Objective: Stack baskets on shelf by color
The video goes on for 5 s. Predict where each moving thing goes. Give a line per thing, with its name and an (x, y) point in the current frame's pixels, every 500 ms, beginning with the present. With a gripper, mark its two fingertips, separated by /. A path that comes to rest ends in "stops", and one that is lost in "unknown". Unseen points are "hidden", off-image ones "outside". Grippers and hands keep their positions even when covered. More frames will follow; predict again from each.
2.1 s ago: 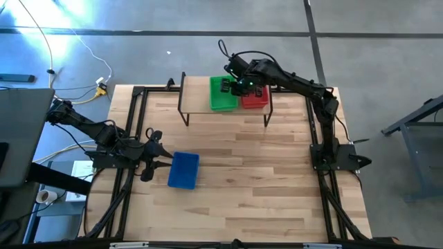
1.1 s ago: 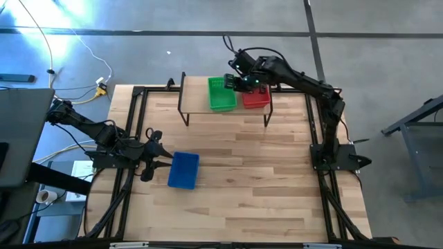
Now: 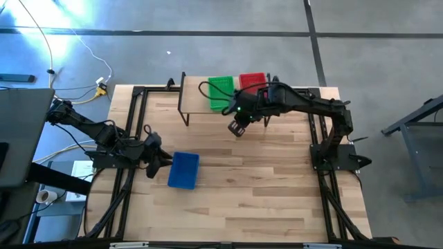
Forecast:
blue plastic basket: (183, 170) (183, 170) (183, 170) (183, 170) (182, 169) (182, 170) (181, 171) (184, 143) (186, 108) (189, 93) (192, 90)
robot's left gripper: (172, 159)/(173, 164) (164, 153)/(167, 156) (169, 156)/(173, 159) (171, 159)/(175, 162) (170, 163)/(175, 166) (172, 167)/(173, 168) (176, 164)/(176, 164) (187, 138)/(187, 138) (185, 100)/(185, 100) (181, 80)/(182, 80) (188, 82)/(188, 82)

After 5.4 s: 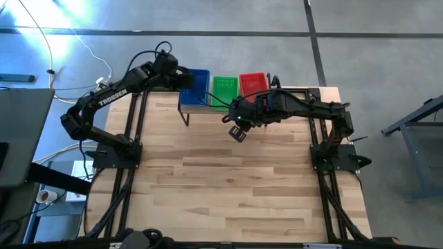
robot's left gripper: (187, 82)/(187, 82) (185, 87)/(185, 87) (186, 88)/(187, 88) (187, 86)/(190, 87) (186, 82)/(190, 83) (178, 75)/(182, 77) (165, 87)/(169, 90) (172, 93)/(175, 96) (175, 96)/(178, 100) (178, 99)/(181, 102) (180, 99)/(183, 103)
robot's right gripper: (239, 121)/(241, 118) (239, 121)/(241, 118) (239, 122)/(241, 118) (239, 122)/(241, 118) (239, 122)/(241, 118) (239, 122)/(241, 119) (243, 119)/(246, 116) (244, 113)/(248, 111) (252, 109)/(256, 107) (254, 112)/(258, 109) (252, 108)/(255, 106)

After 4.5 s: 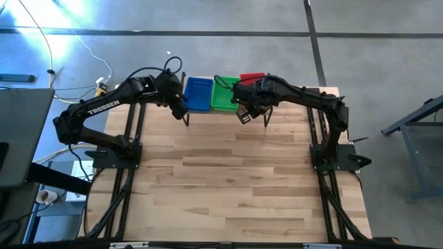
robot's left gripper: (178, 99)/(181, 102) (180, 99)/(183, 103) (175, 94)/(178, 98) (171, 96)/(174, 100) (171, 97)/(174, 101) (171, 97)/(174, 101) (171, 97)/(174, 101) (178, 110)/(180, 115) (177, 122)/(178, 127) (176, 136)/(176, 141) (174, 144)/(174, 149)
robot's right gripper: (254, 112)/(258, 109) (252, 108)/(255, 106) (259, 107)/(262, 105) (268, 90)/(272, 89) (277, 95)/(280, 94) (273, 97)/(277, 96) (272, 100)/(276, 98) (275, 99)/(279, 97) (257, 119)/(259, 116) (257, 133)/(258, 130) (265, 138)/(265, 135)

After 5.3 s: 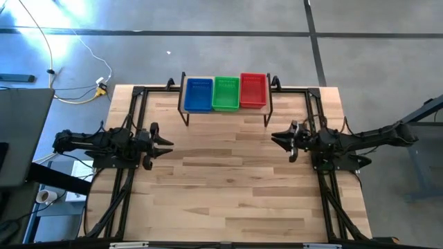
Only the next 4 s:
robot's right gripper: (270, 138)/(271, 135) (279, 142)/(279, 138) (280, 144)/(279, 141) (279, 140)/(279, 137) stops

